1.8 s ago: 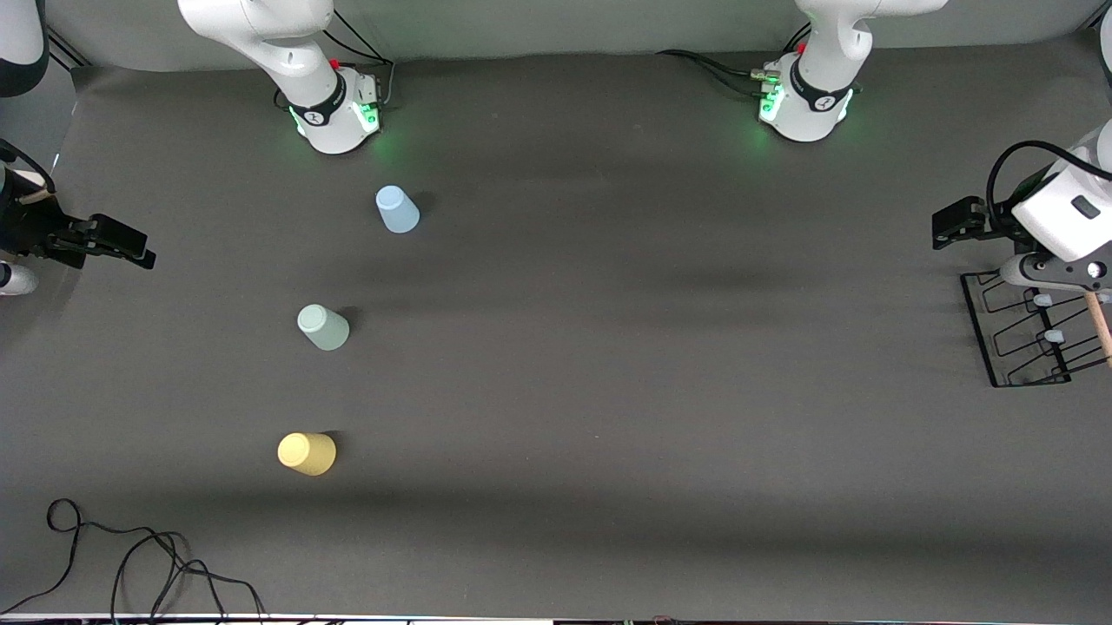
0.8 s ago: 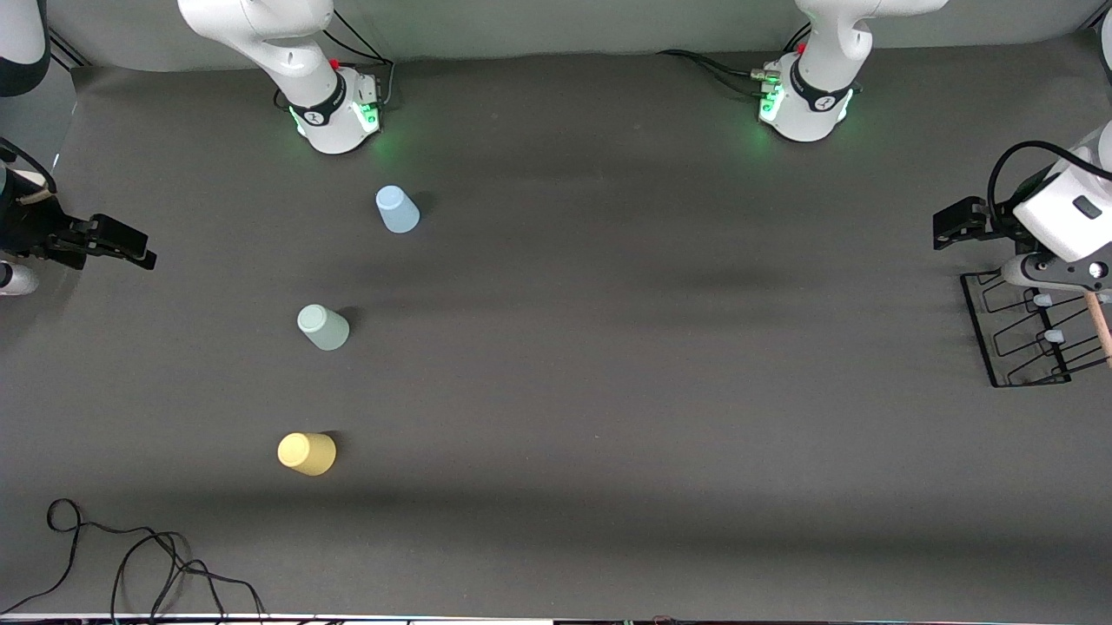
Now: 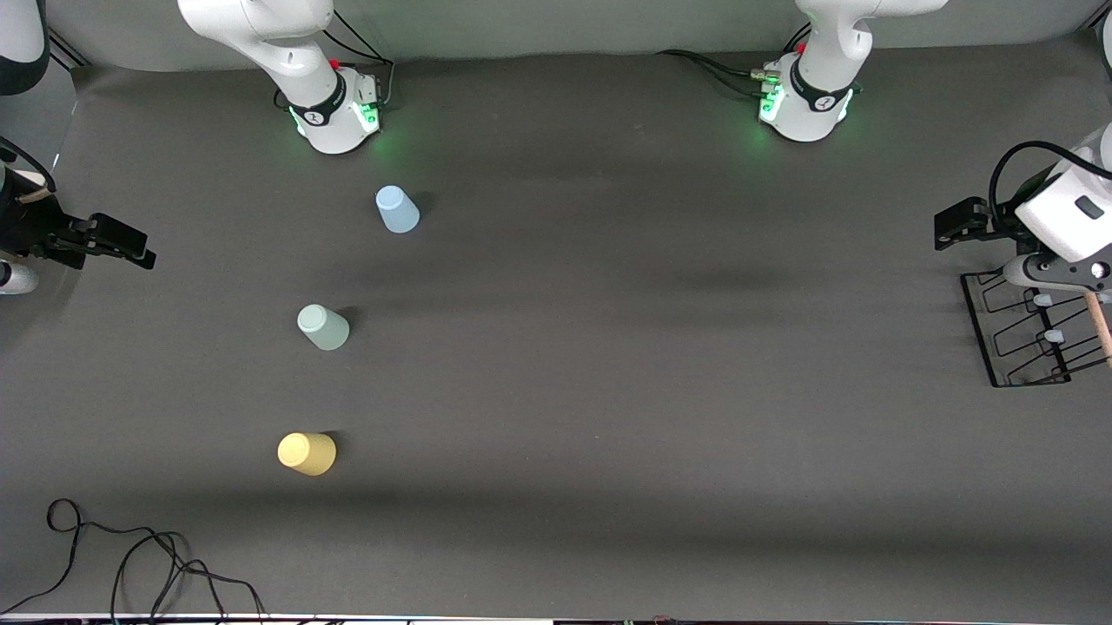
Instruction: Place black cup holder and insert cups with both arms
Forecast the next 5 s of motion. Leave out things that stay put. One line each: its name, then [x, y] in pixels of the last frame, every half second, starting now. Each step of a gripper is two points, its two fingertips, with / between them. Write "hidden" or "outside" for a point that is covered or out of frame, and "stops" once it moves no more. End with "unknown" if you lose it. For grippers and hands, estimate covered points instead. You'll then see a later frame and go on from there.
black wire cup holder with wooden handle: [1042, 316] [1042, 316] [1042, 316] [1042, 316] [1042, 316] [1042, 316] [1044, 317] [1030, 333] [939, 347] [824, 346] [721, 339]
robot's left gripper: [941, 243]/[1016, 250] [951, 245]/[1027, 250] [1012, 243]/[1088, 241] [1096, 248]/outside outside [1078, 312]/outside [1077, 317]/[1097, 319] [1065, 320]/[1070, 321] [976, 332]/[982, 334] [817, 338]/[823, 339] [689, 338]/[695, 338]

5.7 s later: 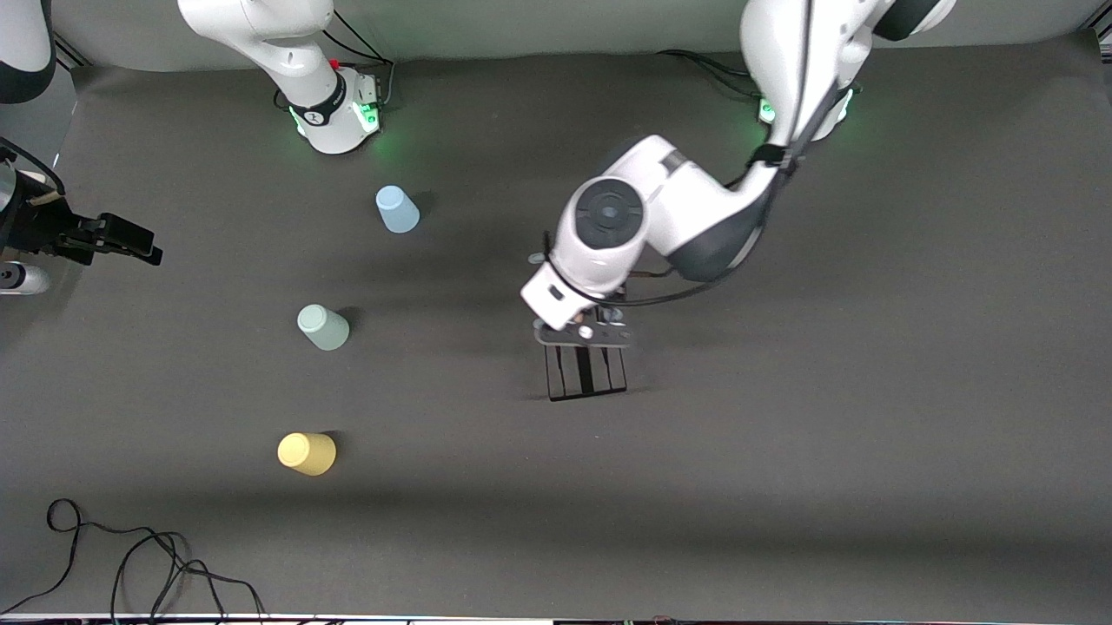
black wire cup holder with wooden handle: [582, 330] [568, 322] [554, 314] [540, 306] stops
pale green cup: [323, 326] [323, 326] [323, 326] [323, 326] [323, 326] [323, 326] [323, 326] [314, 330] [343, 293] [390, 268] [453, 259]
robot's left gripper: [571, 305]/[576, 305] [529, 294]/[534, 294] [518, 305]/[546, 309] [545, 305]/[600, 312] [755, 249]/[827, 260] [949, 252]/[1031, 254] [967, 273]/[1043, 273] [944, 245]/[1020, 247] [941, 245]/[1016, 246] stops
robot's right gripper: [95, 259]/[158, 259] [101, 262]/[163, 262] [116, 271]/[177, 270] [182, 250]/[239, 244] [247, 289]/[295, 285] [275, 316]/[319, 313] [289, 323]/[333, 319] [296, 326]/[326, 324] [259, 291]/[296, 288] [412, 226]/[449, 231] [486, 220]/[521, 227]

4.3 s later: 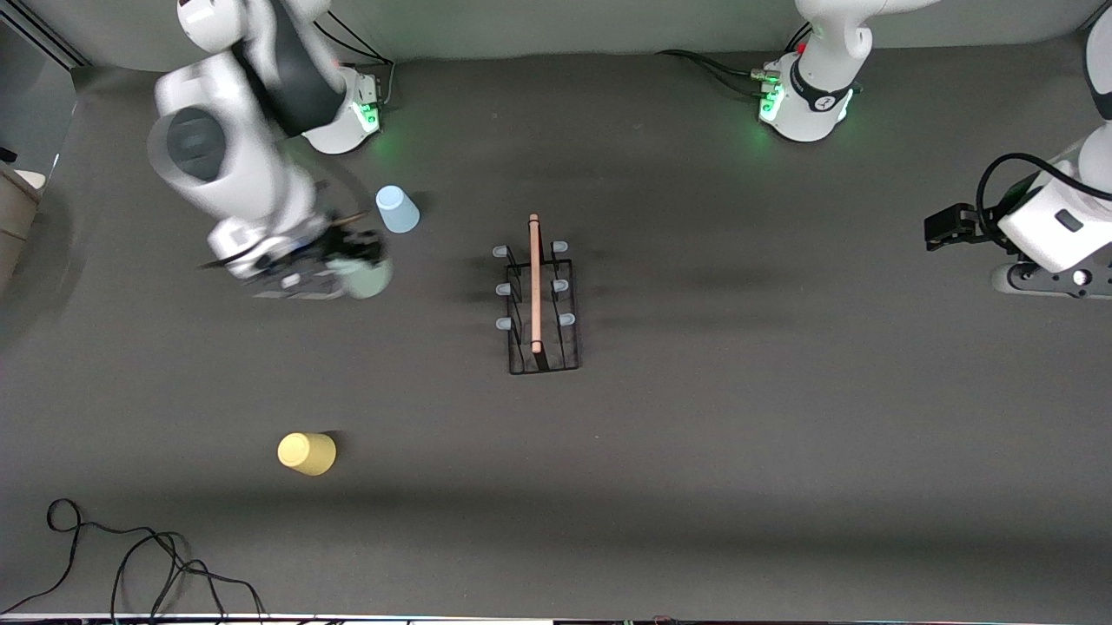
pale green cup: [360, 273] [422, 263] [485, 254] [506, 262] stops
robot's right gripper: [333, 261]/[370, 263] [466, 210]/[502, 217] [484, 230]/[519, 238] [482, 243]/[514, 251] [482, 253]/[522, 263] [413, 241]/[469, 254] [236, 336]/[298, 335] [218, 414]/[274, 408] [256, 454]/[307, 449] [274, 455]/[320, 450] [276, 450]/[310, 445]

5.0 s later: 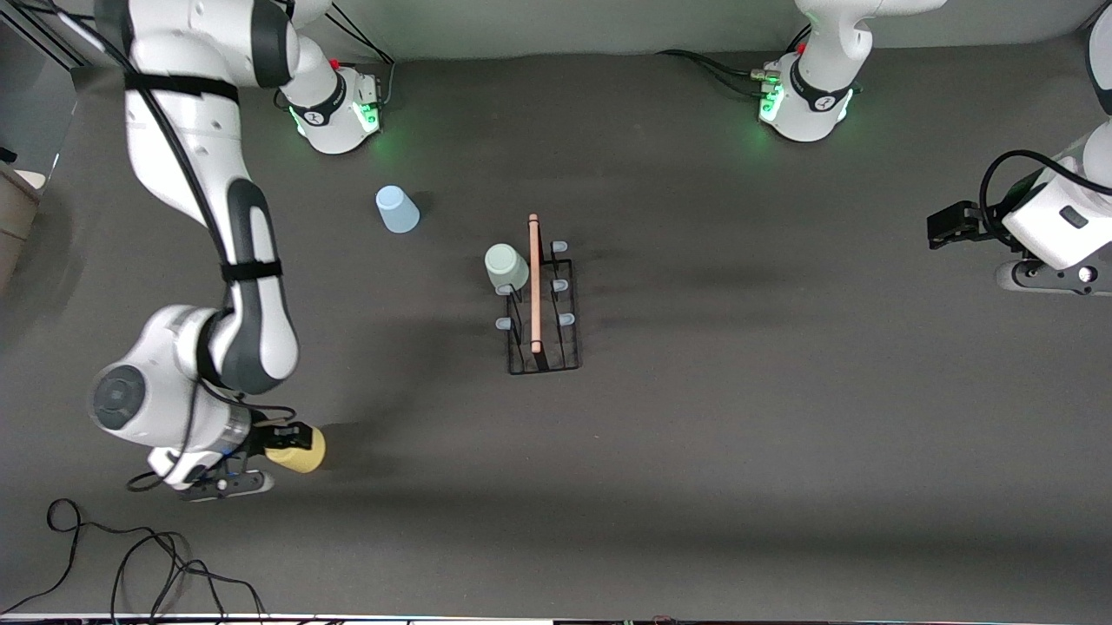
yellow cup: [295, 448] [249, 387] [402, 328] [443, 334] [485, 340] [499, 338] stops
robot's right gripper: [272, 449]/[306, 443] [222, 390]/[263, 382] [383, 315]/[425, 318] [478, 300]/[517, 307] [472, 330]/[508, 338] [475, 327]/[510, 336] [484, 323]/[517, 331] [476, 324]/[524, 336] [407, 265]/[469, 275] [226, 257]/[294, 256] [102, 251]/[167, 246]

